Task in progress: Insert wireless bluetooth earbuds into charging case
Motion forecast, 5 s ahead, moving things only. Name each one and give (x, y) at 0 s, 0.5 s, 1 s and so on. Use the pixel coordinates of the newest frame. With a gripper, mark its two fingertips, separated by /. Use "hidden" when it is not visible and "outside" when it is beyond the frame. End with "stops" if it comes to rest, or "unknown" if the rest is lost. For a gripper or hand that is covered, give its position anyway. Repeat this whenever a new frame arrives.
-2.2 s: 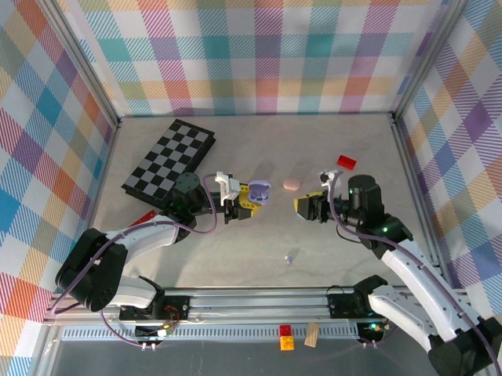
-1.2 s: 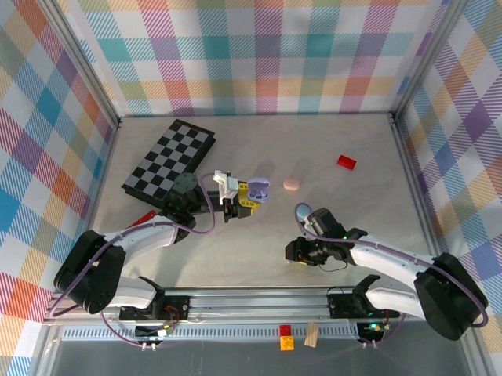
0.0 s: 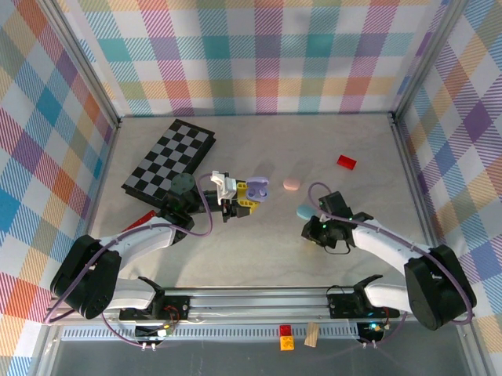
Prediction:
lavender charging case: (257, 189) (257, 189) (256, 190) (244, 181) (228, 169) (219, 162) (218, 162) (221, 164) (227, 167) (232, 171) (245, 178)
robot's left gripper: (258, 191)/(259, 201) (257, 191)/(258, 201) (257, 191)/(258, 202) (254, 189)/(256, 199) (227, 171)/(232, 179) (220, 164)/(226, 172) (220, 165)/(226, 173) (221, 165)/(226, 173) (221, 166)/(227, 174) (235, 174)/(240, 183) (257, 184)/(261, 193)
robot's right gripper: (308, 232)/(312, 234) (313, 231)/(318, 234) (304, 231)/(312, 235) (297, 229)/(306, 232) (299, 226)/(311, 224) (300, 227)/(308, 222) (302, 229)/(309, 225) (302, 228)/(307, 226) (303, 226)/(307, 224) (292, 203)/(296, 203) (274, 187)/(277, 187)

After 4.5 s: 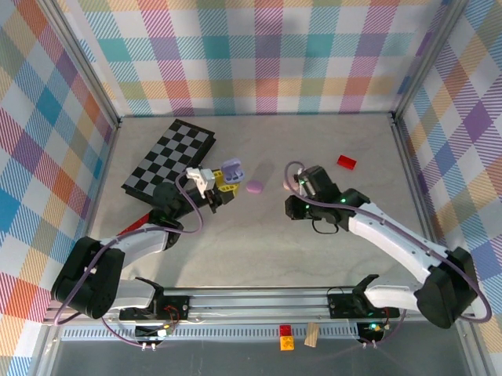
lavender charging case: (232, 171) (246, 178) (259, 186) (269, 191) (270, 190) (270, 190) (271, 190) (271, 192) (267, 193) stops
robot's left gripper: (235, 174)/(240, 183) (257, 183)/(261, 193) (272, 189)/(275, 198) (273, 190)/(276, 200) (275, 190)/(278, 200) (275, 190)/(278, 200) (274, 190)/(278, 199) (273, 192)/(276, 202) (270, 194)/(273, 204) (269, 190)/(272, 199) (269, 186)/(273, 195)
robot's right gripper: (292, 203)/(296, 203) (275, 187)/(277, 187) (271, 185)/(274, 186) (273, 184)/(275, 184) (273, 184)/(275, 185) (271, 183)/(277, 184) (277, 179)/(285, 179) (271, 174)/(281, 173) (268, 176)/(279, 175) (274, 182)/(285, 182) (274, 182)/(280, 186)

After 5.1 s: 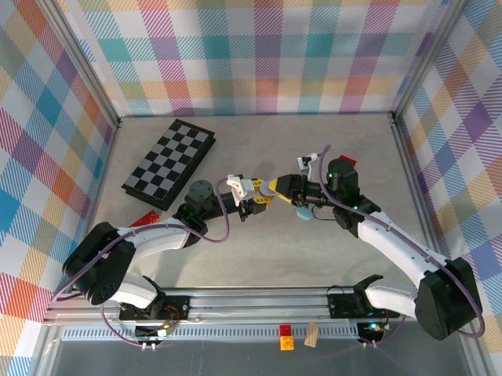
lavender charging case: (267, 189) (268, 195) (270, 201) (267, 207) (259, 211) (263, 210) (266, 208) stops
robot's left gripper: (270, 186)/(273, 196) (268, 182)/(274, 197) (255, 192)/(265, 220) (240, 207)/(252, 234) (238, 209)/(250, 235) (237, 209)/(249, 235) (219, 191)/(238, 213) (169, 178)/(197, 187) (168, 186)/(194, 190) (164, 182)/(190, 184) (164, 182)/(190, 184)
robot's right gripper: (272, 180)/(277, 184) (275, 180)/(276, 182) (291, 182)/(293, 184) (273, 202)/(277, 204) (264, 206)/(268, 208) (265, 199)/(277, 202) (296, 169)/(319, 170) (337, 185)/(364, 186) (337, 179)/(363, 180) stops

